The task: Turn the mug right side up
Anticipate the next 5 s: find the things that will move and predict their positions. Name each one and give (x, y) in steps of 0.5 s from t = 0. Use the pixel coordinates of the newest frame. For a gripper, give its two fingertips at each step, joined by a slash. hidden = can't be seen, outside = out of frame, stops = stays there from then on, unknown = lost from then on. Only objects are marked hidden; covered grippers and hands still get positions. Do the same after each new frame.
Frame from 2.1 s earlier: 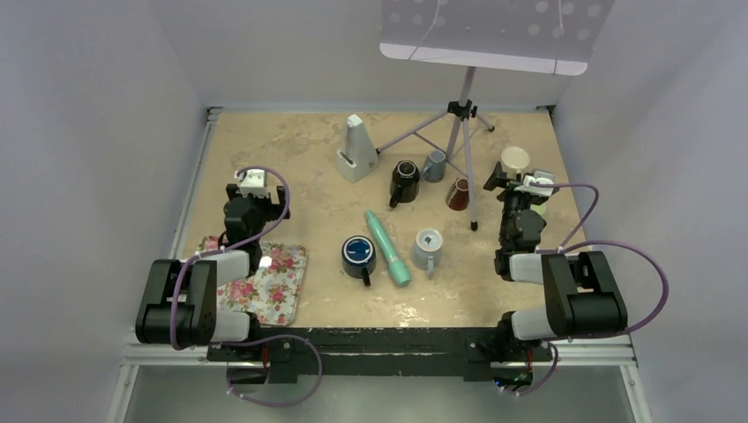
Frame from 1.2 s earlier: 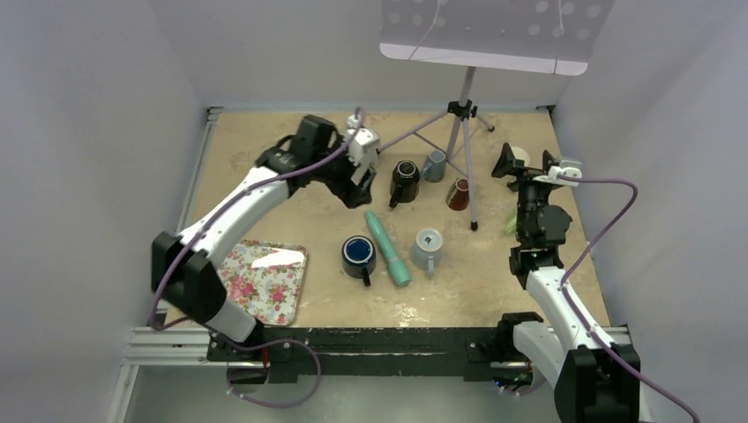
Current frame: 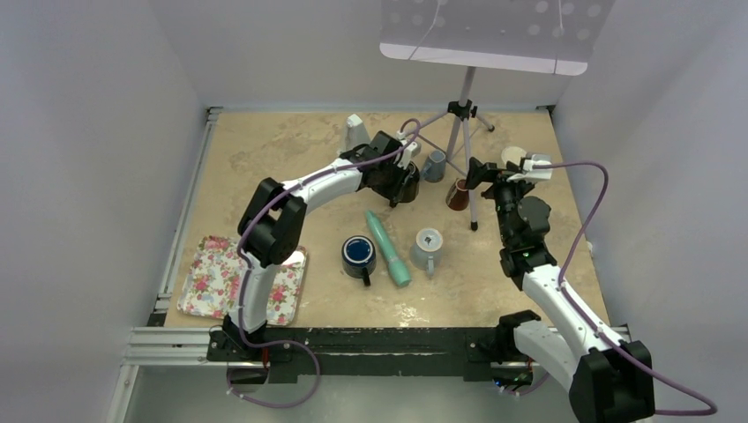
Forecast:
black mug with cream interior: (404, 182) (406, 178) (413, 164) (420, 158) (412, 162) (382, 192) (369, 215) (369, 214) (354, 203) (301, 202) (217, 243)
robot's left gripper: (391, 192)/(401, 198) (397, 193)/(401, 194) (407, 175)/(409, 174) (413, 179)/(415, 178) (401, 185)/(413, 178) (364, 166)/(380, 172) (355, 183)/(372, 201) (351, 196)/(363, 214) (348, 194)/(349, 195) (291, 195)/(292, 195) (192, 248)/(193, 247)
robot's right gripper: (472, 158)/(506, 161) (459, 160)/(493, 161) (425, 186)/(442, 190) (421, 171)/(427, 175) (423, 165)/(424, 165) (387, 205)/(388, 204) (367, 226)/(367, 225) (368, 224)/(368, 223) (358, 220)/(359, 203) (356, 203)/(366, 181) (349, 210)/(363, 187)

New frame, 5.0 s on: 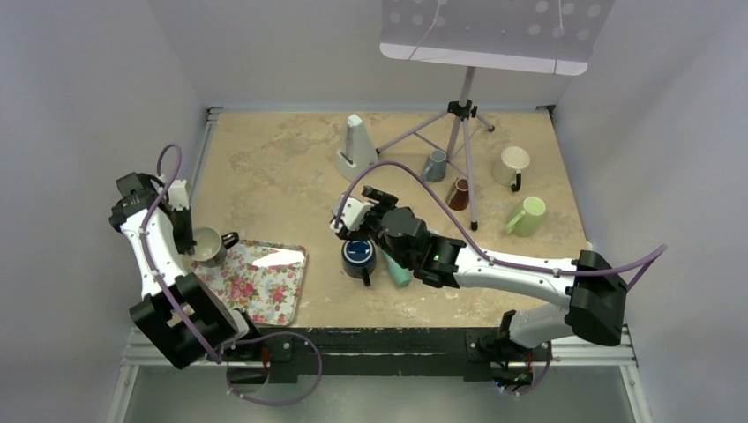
dark blue mug: (359, 257) (359, 257) (359, 257) (359, 257) (359, 257) (343, 238) (334, 204) (336, 167) (338, 157) (309, 162) (269, 204)
robot's left gripper: (191, 251)/(193, 250) (189, 247)/(190, 247) (164, 228)/(196, 225) (207, 203)/(235, 201) (231, 217)/(258, 218) (246, 222)/(272, 222) (292, 203)/(304, 194) (298, 188)/(306, 180) (309, 175)/(315, 167) (320, 166)/(320, 165) (278, 202)/(281, 203)
robot's right gripper: (348, 211)/(363, 187) (347, 218)/(363, 195) (356, 252)/(378, 227) (360, 290)/(377, 280) (359, 285)/(375, 280) (361, 274)/(364, 272) (323, 207)/(325, 206) (326, 194)/(328, 194) (333, 187)/(336, 187) (307, 190)/(309, 190) (308, 214)/(329, 208)

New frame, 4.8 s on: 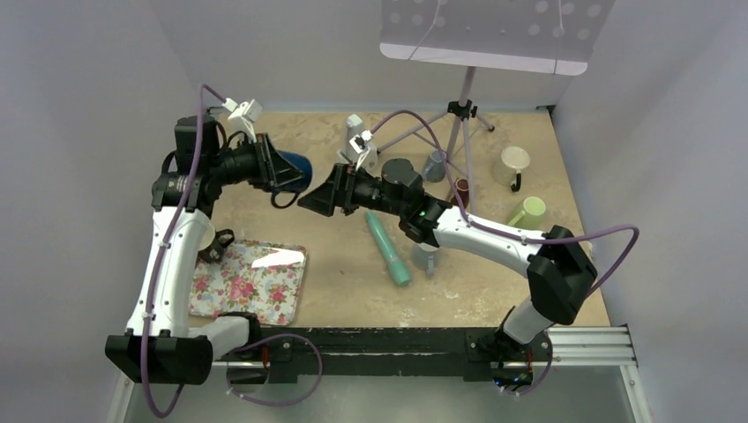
dark blue mug: (288, 174) (229, 265) hidden hidden hidden hidden (200, 285) stops
pale grey ribbed mug: (428, 249) (428, 249) (428, 249) (428, 249) (428, 249) (428, 249) (428, 249) (422, 239) (414, 223) (405, 207) (357, 163)
robot's left gripper: (300, 172)/(303, 172) (242, 273)/(244, 275) (210, 304)/(211, 306) (205, 294)/(207, 297) (196, 287)/(208, 302) (191, 273)/(208, 292) (246, 252)/(265, 266) (264, 244)/(283, 254) (264, 240)/(283, 250) (290, 207)/(309, 212) (317, 170)/(324, 175)
robot's right gripper: (299, 201)/(316, 197) (324, 224)/(348, 214) (330, 226)/(355, 212) (335, 221)/(360, 205) (340, 219)/(367, 205) (380, 200)/(416, 194) (424, 241)/(449, 241) (424, 256)/(444, 258) (426, 255)/(429, 256) (404, 228)/(407, 228) (351, 182)/(353, 181)

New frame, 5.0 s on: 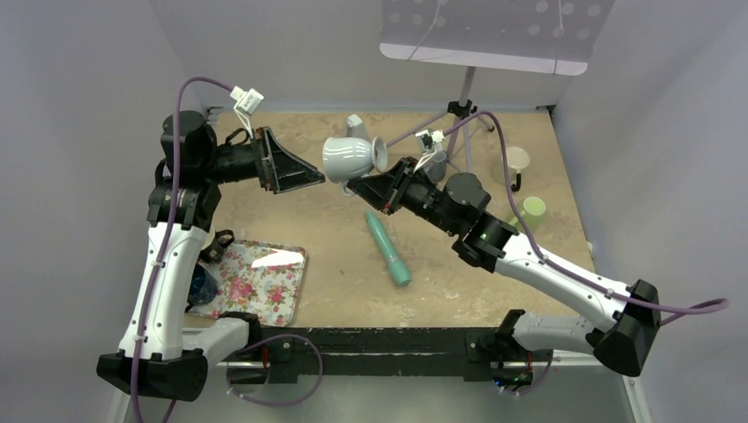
pale grey ribbed mug: (353, 159) (324, 157) (275, 210) (250, 249) (243, 264) hidden hidden (243, 241) (241, 241) hidden (240, 243)
robot's left gripper: (318, 169)/(324, 175) (325, 165)/(325, 165) (275, 202)/(278, 204) (237, 271)/(239, 273) (238, 265)/(240, 268) (240, 266)/(241, 269) (246, 267)/(245, 270) (235, 252)/(233, 254) (241, 233)/(229, 256) (239, 211)/(231, 242) (274, 214)/(291, 234)
robot's right gripper: (350, 182)/(352, 181) (323, 184)/(324, 183) (335, 216)/(360, 204) (350, 226)/(377, 214) (352, 224)/(380, 212) (356, 220)/(384, 209) (357, 219)/(385, 208) (370, 222)/(397, 213) (378, 220)/(407, 216) (464, 201)/(491, 222) (510, 201)/(530, 225)

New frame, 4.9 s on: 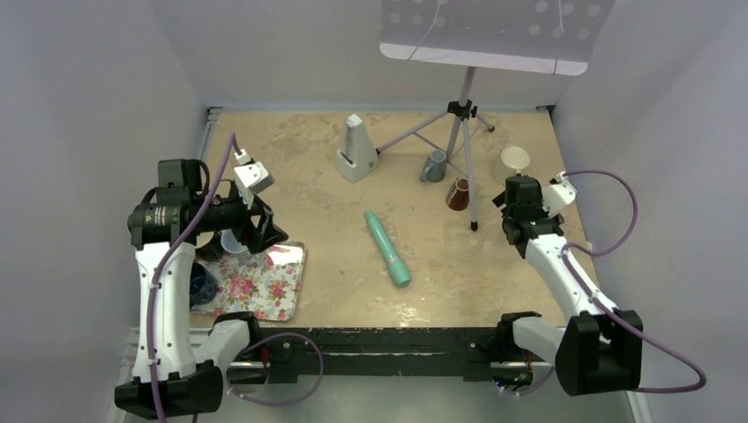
light green mug: hidden hidden hidden (499, 185) (412, 181) (369, 159) (363, 132) (334, 114) (307, 119) (303, 156) (283, 241)
robot's left gripper: (272, 210)/(288, 234) (281, 210)/(297, 224) (283, 209)/(301, 216) (317, 211)/(327, 209) (331, 203)/(337, 192) (326, 196)/(335, 196) (298, 158)/(317, 188) (288, 138)/(308, 151) (284, 116)/(295, 123) (288, 139)/(289, 141) (277, 237)/(278, 238)
robot's right gripper: (508, 200)/(529, 224) (510, 217)/(516, 224) (524, 201)/(526, 203) (473, 203)/(476, 204) (364, 198)/(365, 199) (350, 173)/(351, 174) (344, 132)/(345, 133) (319, 114)/(320, 115) (291, 121)/(291, 123) (315, 128)/(320, 148) (365, 163)/(386, 176)

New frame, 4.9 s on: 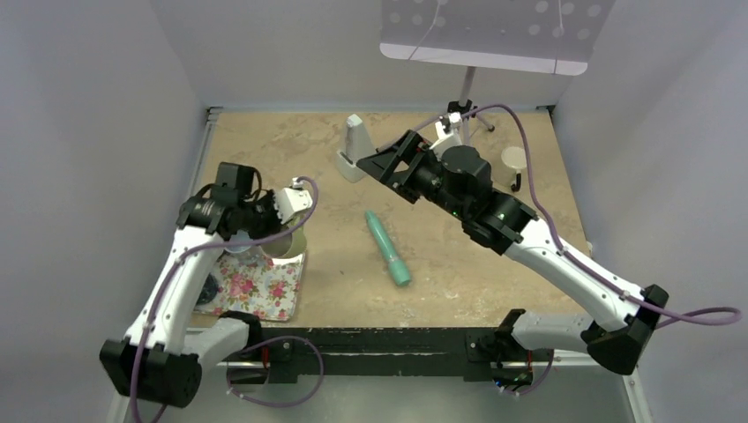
light green mug: (284, 240) (275, 252) (276, 246) (275, 245) (275, 245) (275, 245) (275, 245) (275, 245) (275, 245) (275, 245) hidden
cream mug with black handle: (512, 166) (512, 166) (512, 166) hidden (512, 166) hidden hidden hidden (513, 158) (473, 172) (434, 160)
robot's left gripper: (279, 227)/(280, 229) (266, 245)/(267, 247) (267, 236)/(269, 239) (265, 201)/(277, 219) (272, 192)/(285, 213) (265, 197)/(280, 219) (264, 187)/(280, 209) (288, 203)/(308, 215) (318, 186)/(332, 205) (365, 137)/(369, 166) (397, 155)/(398, 168)
robot's right gripper: (359, 162)/(380, 176) (380, 174)/(402, 187) (393, 176)/(414, 190) (430, 174)/(459, 188) (512, 173)/(544, 185) (511, 182)/(536, 184) (521, 176)/(522, 176) (532, 165)/(535, 166) (511, 182)/(515, 183) (475, 197)/(477, 198) (430, 187)/(432, 188)

